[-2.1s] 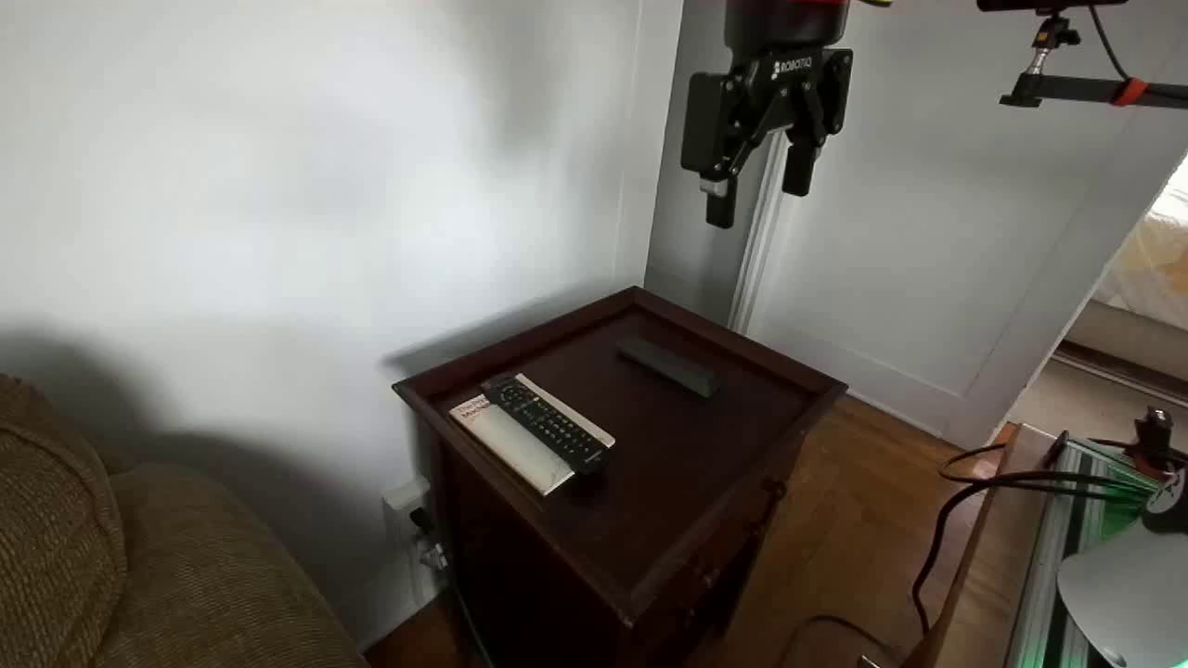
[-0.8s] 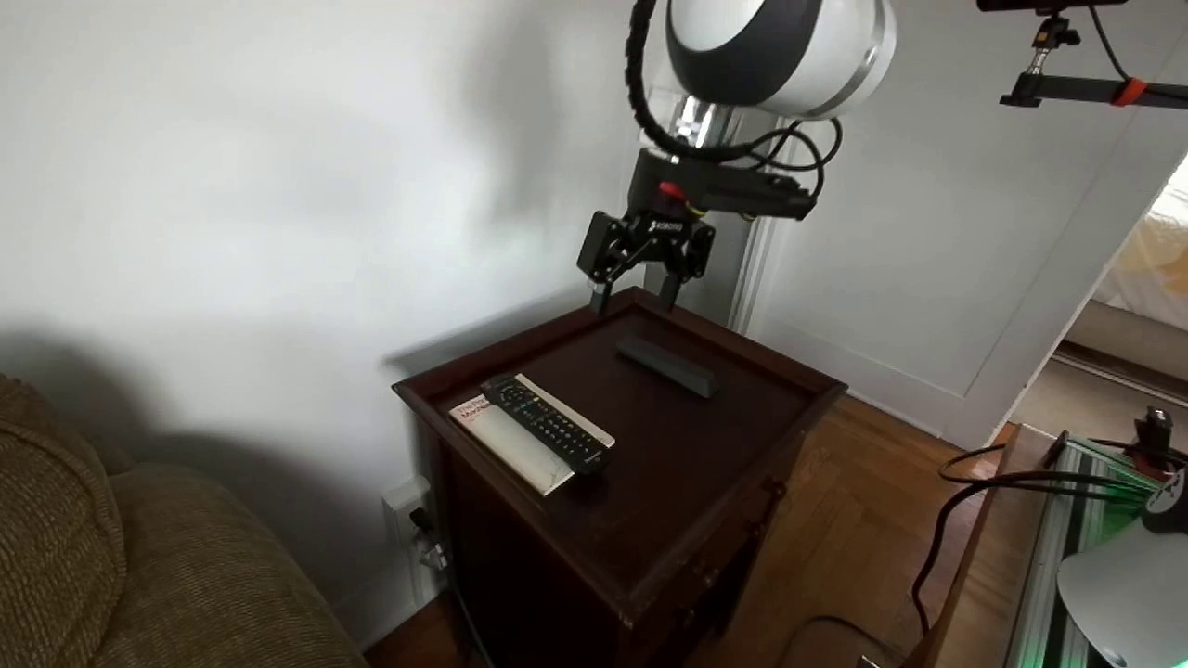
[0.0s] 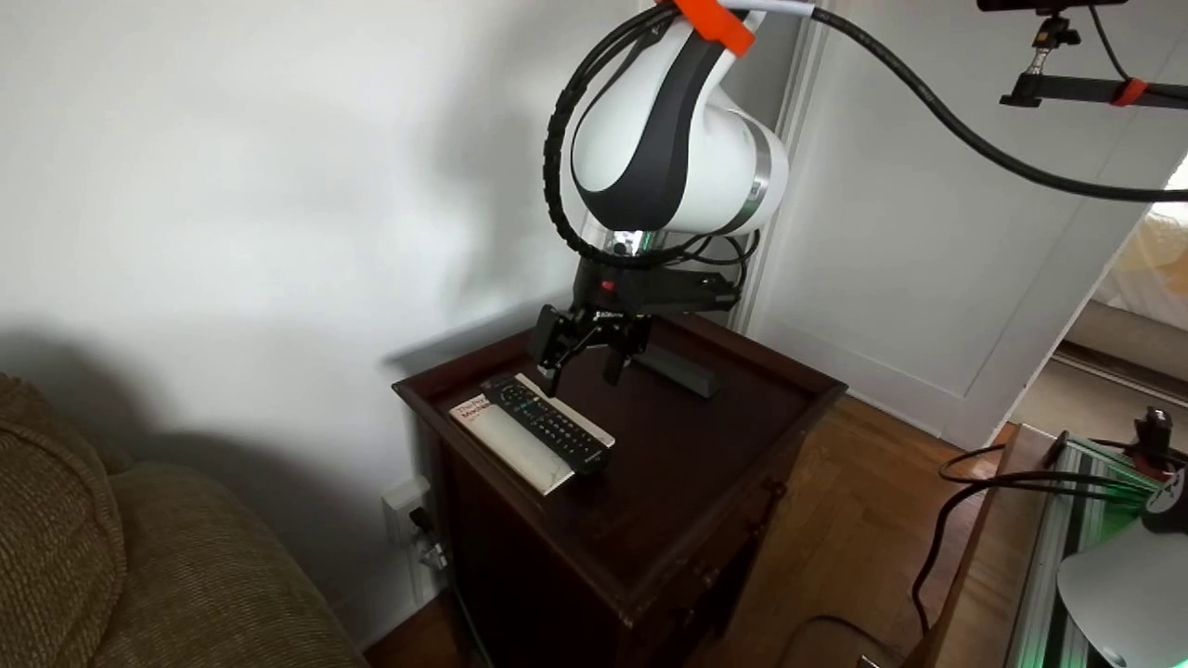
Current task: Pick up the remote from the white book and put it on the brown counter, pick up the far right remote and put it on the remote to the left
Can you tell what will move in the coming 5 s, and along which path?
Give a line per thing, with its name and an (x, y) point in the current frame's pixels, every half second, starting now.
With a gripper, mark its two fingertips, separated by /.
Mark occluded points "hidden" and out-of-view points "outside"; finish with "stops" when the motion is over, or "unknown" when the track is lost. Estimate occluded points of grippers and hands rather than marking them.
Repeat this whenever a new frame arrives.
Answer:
black remote with buttons: (546, 423) (546, 423) (546, 423) (546, 423) (546, 423) (546, 423) (555, 417) (579, 403) (602, 388) (619, 385) (625, 393)
gripper: (605, 380)/(548, 390) (598, 373)/(543, 384) (593, 378)/(543, 395) (576, 385)/(527, 404) (557, 394)/(508, 413) (550, 405)/(510, 421) (545, 411)/(516, 424) (554, 383)/(525, 393) (596, 370)/(570, 379) (621, 379)/(596, 387) (627, 387)/(604, 396)

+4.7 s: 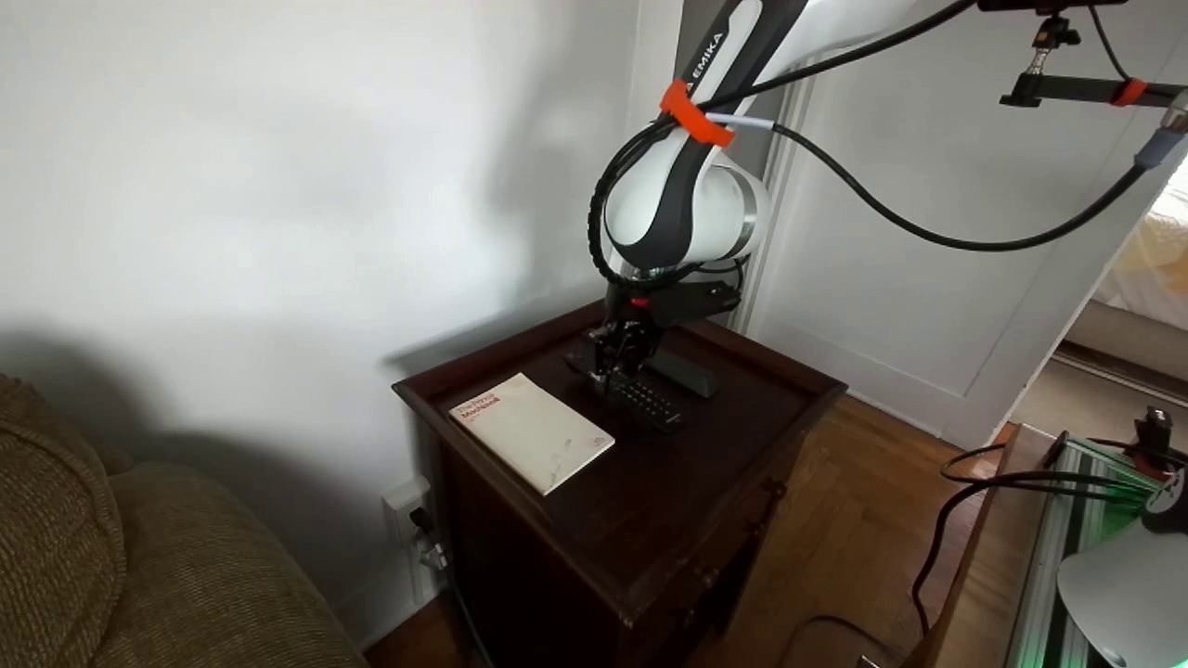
plain dark gray remote: (665, 366) (665, 366) (665, 366) (665, 366) (665, 366) (665, 366) (665, 366) (656, 362) (647, 357) (637, 353) (635, 377)
gripper: (624, 383)/(600, 392) (628, 388)/(605, 398) (640, 363)/(601, 377) (676, 328)/(637, 340) (715, 339)/(676, 351) (706, 344)/(668, 357) (688, 352)/(654, 369) (674, 362)/(656, 372) (665, 349)/(647, 359) (646, 347)/(627, 357) (642, 373)/(620, 383)

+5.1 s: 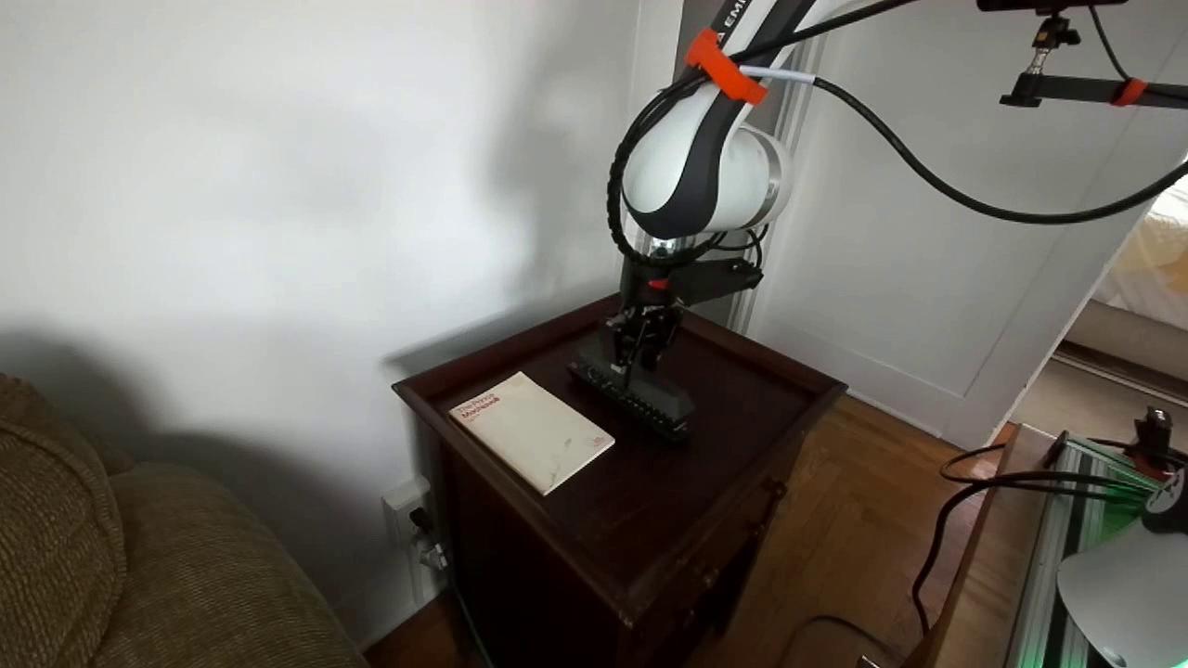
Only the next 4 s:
gripper: (643, 375)/(621, 385) (648, 384)/(625, 393) (648, 386)/(627, 396) (645, 384)/(624, 395) (643, 386)/(622, 397) (647, 371)/(608, 389) (643, 320)/(601, 337) (649, 274)/(604, 289) (657, 268)/(611, 282)

